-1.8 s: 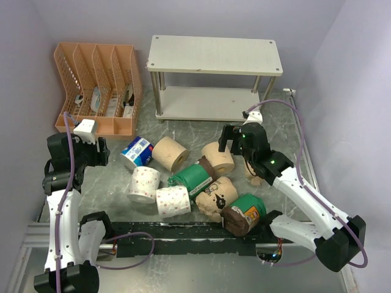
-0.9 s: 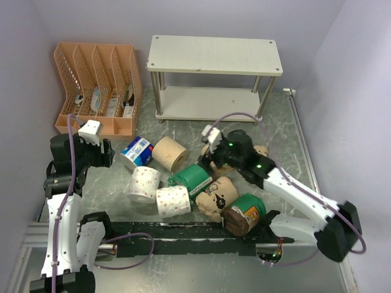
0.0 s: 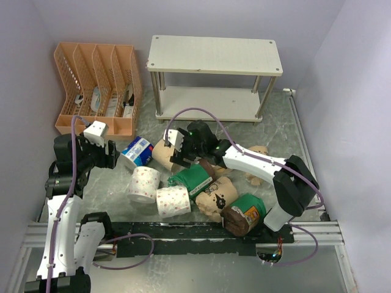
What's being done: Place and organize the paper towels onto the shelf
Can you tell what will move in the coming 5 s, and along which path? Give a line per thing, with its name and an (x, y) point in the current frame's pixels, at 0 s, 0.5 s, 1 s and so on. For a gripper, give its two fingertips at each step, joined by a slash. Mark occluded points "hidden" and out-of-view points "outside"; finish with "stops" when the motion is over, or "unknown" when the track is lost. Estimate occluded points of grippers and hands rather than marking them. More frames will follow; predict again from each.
plain tan paper roll: (170, 154) (169, 153) (167, 152) (167, 146) (178, 119) (223, 102) (241, 94) (245, 92) (245, 92) (245, 90) (245, 89)
right gripper: (170, 159)/(188, 167) (169, 155)/(182, 161) (170, 152)/(178, 157) (172, 146)/(178, 151) (185, 125)/(191, 128) (227, 109)/(230, 114) (244, 100)/(246, 105) (247, 97)/(249, 102) (250, 92)/(248, 102) (241, 101)/(244, 113) (230, 127)/(236, 140)

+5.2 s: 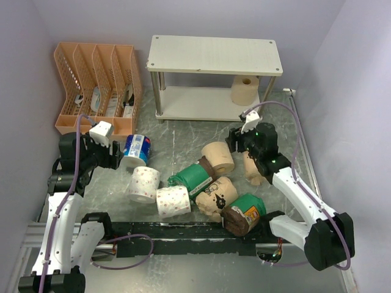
plain tan paper roll: (218, 158) (218, 158) (218, 158) (217, 158) (216, 157) (221, 149) (225, 131) (211, 109) (212, 98) (214, 95) (223, 94)
right gripper: (226, 139)/(232, 152) (221, 151)/(230, 171) (215, 153)/(226, 173) (210, 153)/(222, 172) (205, 153)/(218, 170) (217, 147)/(226, 158) (228, 133)/(234, 138) (220, 114)/(224, 118) (219, 105)/(220, 110) (221, 101)/(221, 107) (226, 92)/(222, 102)

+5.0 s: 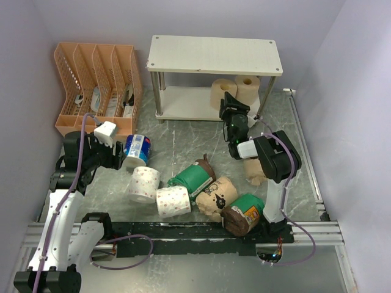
green and brown wrapped roll: (193, 178) (193, 178) (193, 178) (193, 178) (193, 178) (191, 178) (195, 146) (202, 120) (205, 104) (202, 99) (202, 98)
left gripper: (126, 155)/(122, 166) (127, 155)/(122, 166) (128, 156)/(123, 167) (126, 155)/(121, 166) (125, 155)/(120, 166) (125, 155)/(120, 166) (125, 155)/(120, 166) (123, 154)/(119, 165) (122, 153)/(118, 165) (125, 149)/(122, 162) (135, 137)/(136, 153)
right gripper: (226, 92)/(222, 102) (221, 95)/(227, 112) (207, 143)/(214, 155) (206, 163)/(214, 171) (201, 169)/(212, 178) (199, 165)/(207, 172) (201, 133)/(208, 139) (203, 111)/(207, 117) (199, 102)/(202, 108) (197, 101)/(205, 106) (209, 107)/(234, 110)

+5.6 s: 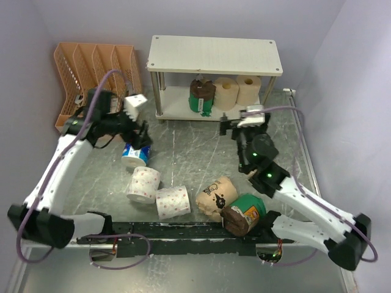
green and brown wrapped roll: (243, 215) (243, 215) (243, 215) (243, 215) (243, 215) (243, 215) (241, 204) (231, 153) (189, 114) (173, 94) (175, 95)
tan wrapped roll with black print: (216, 198) (216, 198) (216, 198) (216, 198) (216, 198) (216, 198) (214, 194) (207, 184) (210, 187) stops
left gripper: (147, 122)/(152, 143) (194, 157)/(190, 164) (235, 195)/(223, 185) (250, 200)/(236, 190) (254, 205)/(241, 195) (253, 204)/(244, 197) (251, 193)/(245, 190) (234, 147)/(228, 148) (194, 113)/(190, 119) (183, 94)/(176, 108) (184, 93)/(178, 106)
right gripper: (224, 114)/(266, 114) (261, 120)/(295, 125) (294, 127)/(316, 135) (291, 131)/(314, 138) (289, 135)/(312, 141) (294, 140)/(316, 145) (301, 143)/(322, 149) (301, 143)/(323, 149) (291, 139)/(315, 146) (291, 138)/(315, 145) (302, 141)/(325, 149)

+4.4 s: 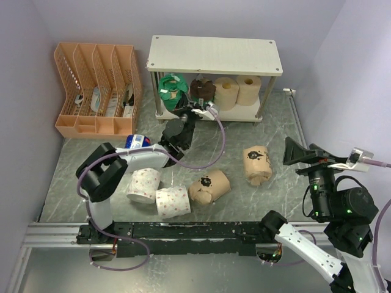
green and brown wrapped roll: (173, 93) (174, 95) (178, 97) (179, 103) stops
blue and white wrapped roll: (136, 151) (136, 151) (136, 151) (136, 151) (136, 151) (136, 151) (136, 151) (136, 151) (135, 152) (135, 153) (149, 140)
left gripper: (185, 93)/(176, 108) (183, 93)/(177, 107) (186, 90)/(179, 105) (186, 86)/(179, 104) (189, 93)/(183, 111) (162, 112)/(153, 130) (132, 132)/(124, 147) (114, 139)/(107, 146) (106, 139)/(99, 144) (108, 140)/(101, 145) (109, 141)/(102, 146)
right gripper: (288, 137)/(312, 144) (301, 141)/(324, 148) (302, 143)/(325, 151) (298, 144)/(321, 151) (281, 144)/(302, 152) (217, 150)/(225, 166) (164, 156)/(181, 163) (139, 141)/(156, 144) (134, 142)/(150, 144) (134, 146)/(148, 148) (148, 135)/(160, 137)

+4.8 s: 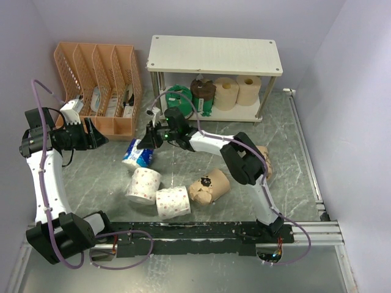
blue and white wrapped roll: (137, 155) (175, 109) (231, 63) (259, 49) (270, 42) (267, 40) stops
right gripper: (137, 147)/(149, 148) (170, 110)/(183, 114) (217, 64)/(227, 69) (245, 44)/(256, 50) (257, 34)/(268, 41) (241, 32)/(267, 26) (216, 37)/(259, 21) (178, 120)/(197, 123) (147, 155)/(160, 164) (136, 166)/(151, 173) (134, 174)/(149, 179)

